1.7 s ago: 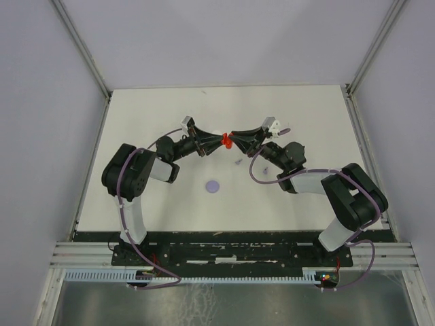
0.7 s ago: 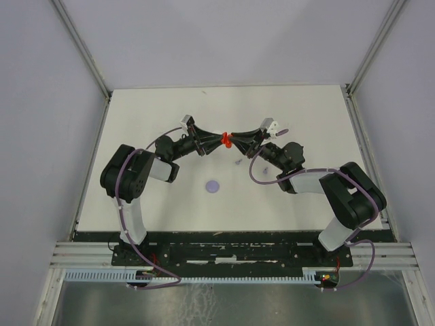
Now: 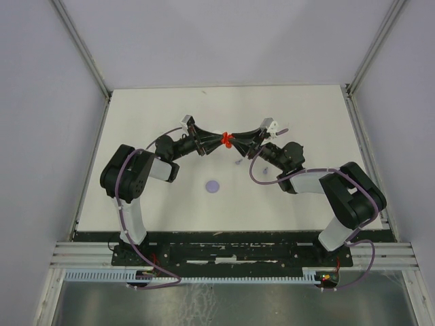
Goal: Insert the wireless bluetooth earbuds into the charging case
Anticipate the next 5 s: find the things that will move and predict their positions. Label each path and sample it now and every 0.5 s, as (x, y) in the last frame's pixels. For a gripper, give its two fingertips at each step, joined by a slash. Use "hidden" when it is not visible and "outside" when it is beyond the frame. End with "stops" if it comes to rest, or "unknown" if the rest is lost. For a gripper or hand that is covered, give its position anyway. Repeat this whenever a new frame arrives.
red charging case: (227, 140) (227, 140) (228, 140) (231, 141) (237, 146) (237, 149) (242, 146) (250, 137) (253, 138) (250, 139) (248, 140)
red earbud: (230, 137) (230, 138) (232, 138) (234, 139) (239, 144) (239, 147) (244, 144) (250, 137) hidden hidden hidden
robot's left gripper: (225, 139)/(224, 136) (225, 140)/(224, 137) (225, 140)/(224, 137) (227, 140)/(227, 138) (235, 146)/(235, 144) (234, 149)/(235, 147) (237, 143)/(238, 140) (249, 139)/(249, 136) (250, 139)/(250, 136) (246, 144)/(246, 141) (246, 135)/(248, 133)
robot's right gripper: (228, 140)/(231, 136) (229, 141)/(237, 130) (245, 117)/(264, 112) (248, 157)/(268, 152) (243, 159)/(264, 155) (242, 153)/(263, 149) (249, 153)/(270, 150) (249, 153)/(269, 150) (251, 146)/(272, 145) (260, 147)/(281, 147) (264, 151)/(286, 151)

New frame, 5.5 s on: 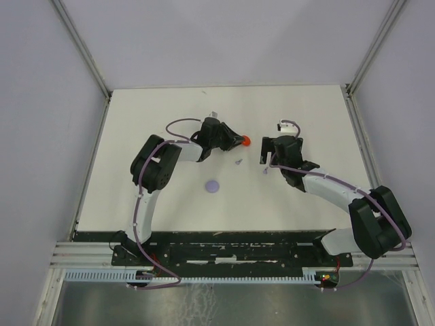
purple charging case: (213, 186) (213, 186) (213, 186) (213, 186) hidden hidden hidden hidden hidden (220, 171) (220, 171)
robot's left gripper: (241, 142)/(243, 139) (229, 143)/(236, 137) (214, 148)/(220, 143) (200, 162)/(207, 157) (185, 159)/(191, 153) (178, 161)/(184, 154) (178, 163)/(183, 156) (179, 163)/(184, 157) (187, 166)/(191, 160) (202, 166)/(205, 161) (210, 170)/(213, 166)
robot's right gripper: (264, 153)/(286, 153) (261, 154)/(282, 153) (255, 164)/(275, 162) (230, 181)/(244, 172) (218, 192)/(229, 179) (213, 195)/(223, 180) (211, 191)/(220, 178) (211, 188)/(217, 179) (215, 187)/(221, 178) (218, 175)/(224, 167) (218, 175)/(224, 167)

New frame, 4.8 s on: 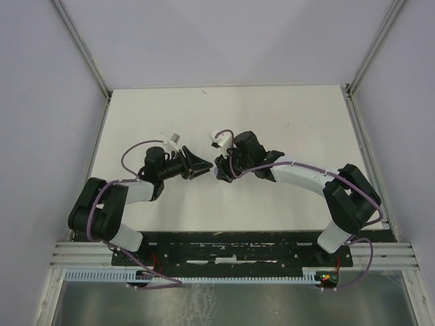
purple charging case: (220, 172) (221, 170) (221, 170) (221, 170) (222, 167) (226, 163) (225, 161) (223, 153) (216, 150) (212, 147) (210, 147)
robot's left gripper: (209, 169)/(212, 165) (214, 172)/(217, 168) (216, 172)/(219, 169) (217, 171)/(218, 170) (218, 167)/(220, 166) (222, 164)/(223, 162) (224, 161)/(225, 159) (223, 157)/(224, 155) (212, 149)/(212, 147) (209, 147)/(209, 145) (207, 148)/(207, 146)
robot's right gripper: (218, 176)/(224, 168) (218, 175)/(224, 167) (218, 175)/(224, 167) (217, 177)/(225, 165) (232, 152)/(250, 141) (232, 159)/(250, 150) (231, 163)/(249, 154) (235, 161)/(254, 153) (242, 167)/(261, 158) (239, 169)/(256, 158) (238, 164)/(255, 154)

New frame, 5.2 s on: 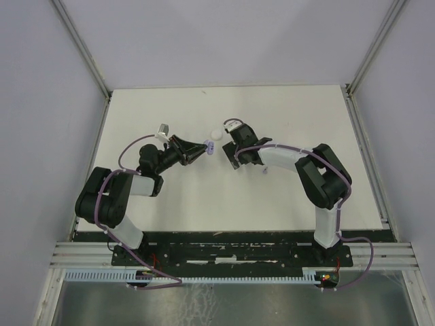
purple charging case: (209, 147) (209, 148) (209, 149) (208, 149) (208, 149) (208, 149) (217, 151) (229, 153) (234, 152) stops
robot's left gripper: (206, 148)/(206, 146) (206, 149)/(206, 147) (206, 149)/(206, 147) (205, 149)/(205, 147) (205, 150)/(205, 148) (205, 150)/(205, 148) (208, 152)/(208, 150) (226, 153)/(226, 151) (232, 152)/(231, 150) stops
robot's right gripper: (237, 162)/(254, 152) (236, 160)/(250, 152) (235, 162)/(244, 159) (235, 162)/(242, 160) (235, 161)/(241, 159) (236, 161)/(239, 159) (243, 149)/(246, 148) (241, 143)/(243, 142) (238, 140)/(240, 139) stops

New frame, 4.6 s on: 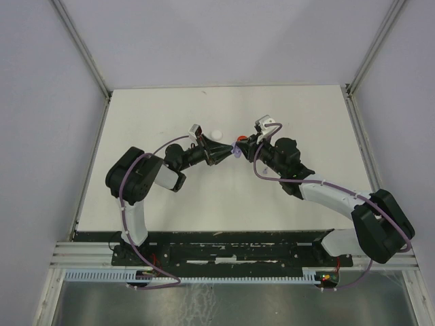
purple charging case: (237, 150) (237, 150) (237, 146) (228, 146) (224, 148) (223, 148) (222, 149) stops
purple earbud: (237, 145) (237, 146) (239, 144) (230, 145) (226, 146) (225, 146) (224, 147) stops
robot's left gripper: (234, 150)/(233, 147) (234, 149)/(233, 147) (234, 147)/(233, 144) (225, 147)/(224, 144) (221, 148)/(220, 146) (220, 148)/(219, 146) (219, 148)/(218, 146) (216, 149)/(216, 147) stops
robot's right gripper: (236, 143)/(239, 141) (236, 144)/(239, 142) (242, 141)/(252, 135) (261, 149)/(276, 146) (266, 168)/(280, 164) (269, 172)/(283, 168) (266, 171)/(279, 168) (261, 171)/(273, 167) (257, 172)/(269, 168) (256, 168)/(264, 166) (258, 167)/(262, 166)

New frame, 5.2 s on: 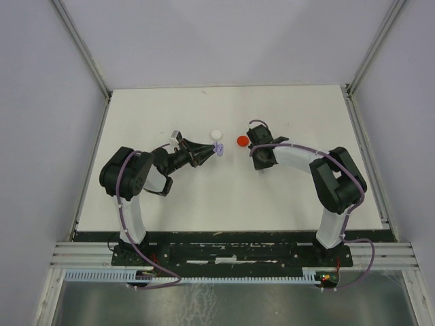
purple charging case: (218, 149) (222, 151) (236, 151) (244, 151) (245, 151) (247, 150) (247, 149) (248, 149) (249, 148) (244, 141) (246, 142)
purple earbud: (220, 147) (224, 149) (238, 149) (245, 149) hidden hidden hidden hidden (250, 146) (245, 139) (248, 140)
purple earbud: (263, 170) hidden hidden hidden hidden hidden hidden hidden (250, 151) (245, 143) hidden
robot's left gripper: (215, 149)/(214, 147) (219, 152)/(218, 149) (234, 151)/(233, 148) (242, 152)/(241, 149) (243, 149)/(243, 146) (244, 149)/(244, 146) (245, 149)/(244, 146) (245, 149)/(244, 146) (245, 149)/(244, 146) (240, 141)/(239, 138) (244, 143)/(243, 140)
robot's right gripper: (259, 167)/(262, 166) (257, 147)/(260, 147) (249, 144)/(252, 143) (246, 142)/(249, 141) (246, 143)/(248, 142) (245, 143)/(248, 142) (246, 144)/(248, 143) (244, 146)/(251, 143) (252, 140)/(264, 136) (256, 155)/(277, 150) (242, 156)/(263, 148)

